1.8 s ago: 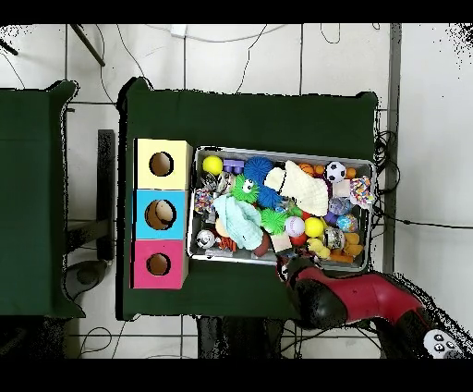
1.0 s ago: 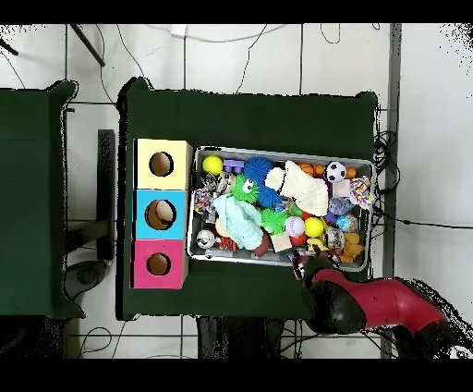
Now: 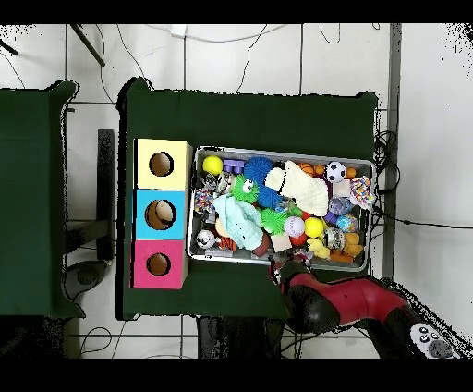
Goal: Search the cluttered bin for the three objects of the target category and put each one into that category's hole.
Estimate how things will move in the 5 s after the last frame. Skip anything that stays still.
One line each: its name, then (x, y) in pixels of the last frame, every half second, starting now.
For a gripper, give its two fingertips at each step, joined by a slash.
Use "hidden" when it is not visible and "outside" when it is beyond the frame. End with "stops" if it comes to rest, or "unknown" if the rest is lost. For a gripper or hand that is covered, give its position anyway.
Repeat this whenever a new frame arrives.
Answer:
robot gripper: (273, 257)/(290, 251) (273, 258)/(290, 252) (280, 258)/(298, 252) (287, 258)/(305, 252) (288, 259)/(306, 253) (280, 263)/(298, 256) (279, 265)/(297, 258) (282, 265)/(301, 258) (290, 264)/(309, 258) (294, 263)/(313, 257) (285, 261)/(303, 255)

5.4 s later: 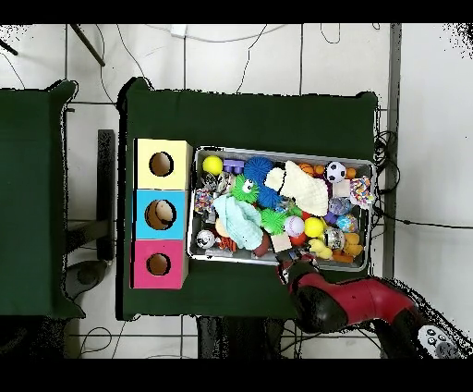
white baseball: (294, 226) (294, 226) (294, 226) (294, 226) (294, 226) (294, 226) (294, 226) (293, 223) (291, 219) (290, 217) hidden
robot gripper: (282, 259)/(299, 253) (286, 258)/(303, 252) (287, 258)/(304, 252) (303, 258)/(320, 251) (314, 256)/(330, 249) (315, 252)/(331, 245) (308, 247)/(324, 240) (303, 238)/(318, 231) (300, 231)/(315, 224) (299, 227)/(314, 220) (281, 227)/(296, 218)

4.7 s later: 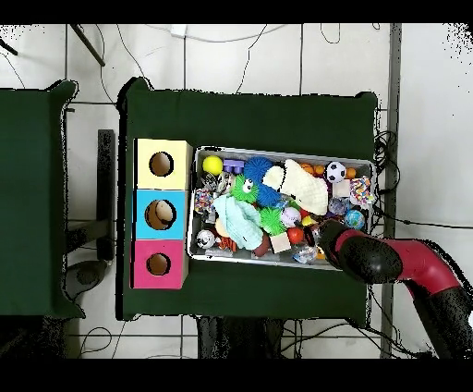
robot gripper: (299, 226)/(313, 217) (269, 228)/(284, 218) (236, 227)/(252, 214) (233, 225)/(249, 212) (255, 207)/(273, 198) (242, 200)/(256, 188) (225, 195)/(235, 179) (241, 202)/(252, 186) (310, 206)/(327, 195) (354, 243)/(370, 233) (346, 236)/(363, 229)

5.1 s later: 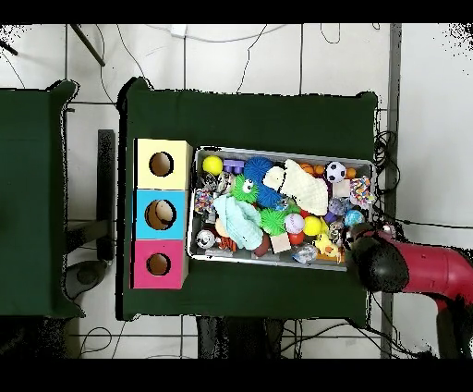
robot gripper: (344, 235)/(362, 229) (319, 220)/(339, 213) (317, 217)/(339, 211) (317, 216)/(340, 211) (321, 219)/(344, 214) (325, 219)/(348, 214) (326, 214)/(349, 209) (327, 206)/(349, 200) (326, 202)/(348, 196) stops

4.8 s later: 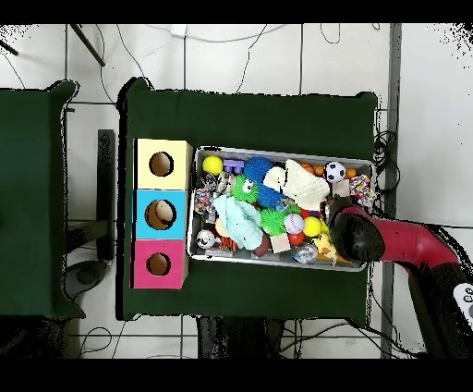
robot gripper: (325, 202)/(347, 196) (324, 201)/(347, 195) (327, 200)/(348, 195) (332, 197)/(351, 190) (333, 198)/(352, 191) (328, 202)/(348, 196) (320, 207)/(341, 201) (320, 209)/(341, 203) (325, 212)/(345, 205) stops

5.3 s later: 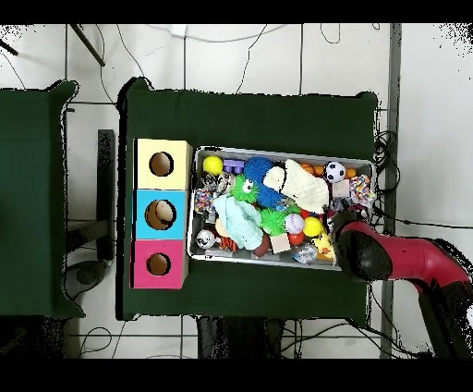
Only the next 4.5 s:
robot gripper: (328, 210)/(348, 203) (334, 209)/(354, 203) (340, 210)/(359, 204) (345, 211)/(364, 205) (350, 212)/(368, 206) (349, 212)/(367, 206) (348, 211)/(366, 205) (347, 210)/(365, 204) (340, 205)/(359, 198) (329, 198)/(348, 193)

